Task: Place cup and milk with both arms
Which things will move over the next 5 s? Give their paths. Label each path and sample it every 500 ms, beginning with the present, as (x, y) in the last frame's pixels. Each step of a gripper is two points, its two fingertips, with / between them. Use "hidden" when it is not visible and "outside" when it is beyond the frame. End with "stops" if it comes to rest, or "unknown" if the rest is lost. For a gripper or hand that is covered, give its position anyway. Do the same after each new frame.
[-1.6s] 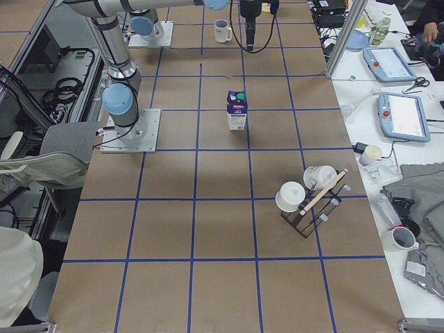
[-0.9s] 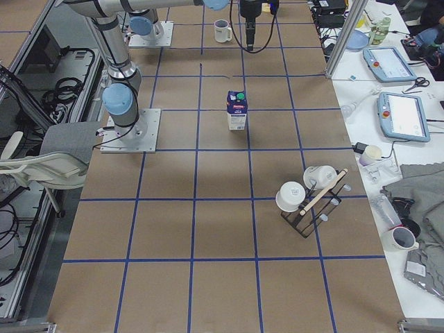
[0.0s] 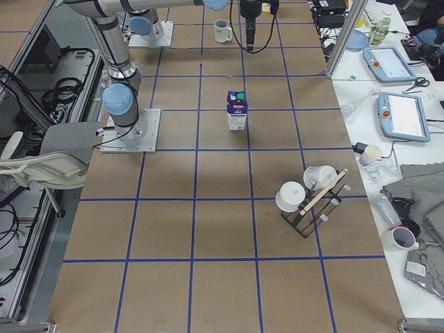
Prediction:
white mug: (222, 31) (222, 31) (222, 31) (222, 31) (222, 31) (222, 31) (222, 31) (222, 31) (221, 38) (219, 52) (219, 58)
left gripper: outside outside outside outside outside (223, 18)/(223, 14) (222, 21)/(222, 18) (222, 25)/(222, 21) (220, 33)/(220, 29) (217, 45)/(217, 43) (217, 52)/(217, 49)
right gripper: (250, 51)/(250, 45) (250, 50)/(250, 45) (250, 50)/(250, 44) (250, 50)/(250, 44) (250, 49)/(250, 44) (250, 49)/(250, 44) (250, 50)/(250, 44) (250, 50)/(250, 44) (250, 50)/(250, 44) (250, 50)/(250, 45) (251, 65)/(251, 59)

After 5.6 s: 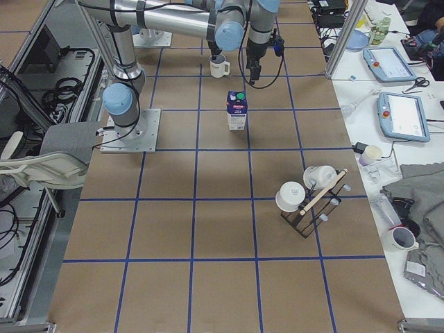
blue and white milk carton: (237, 110) (237, 110) (237, 110) (238, 109) (240, 109) (234, 97) (226, 80) (220, 69) (219, 70) stops
left gripper: (216, 60)/(216, 58) (225, 42)/(225, 39) (234, 24)/(234, 21) outside outside outside outside outside outside outside outside
right gripper: (253, 84)/(253, 78) (246, 93)/(246, 86) (239, 101)/(239, 94) (240, 98)/(240, 93) (241, 95)/(241, 91) (236, 83)/(236, 79) (227, 66)/(227, 62) (223, 55)/(223, 50) (227, 52)/(227, 47) (230, 49)/(230, 44) (234, 47)/(234, 42)

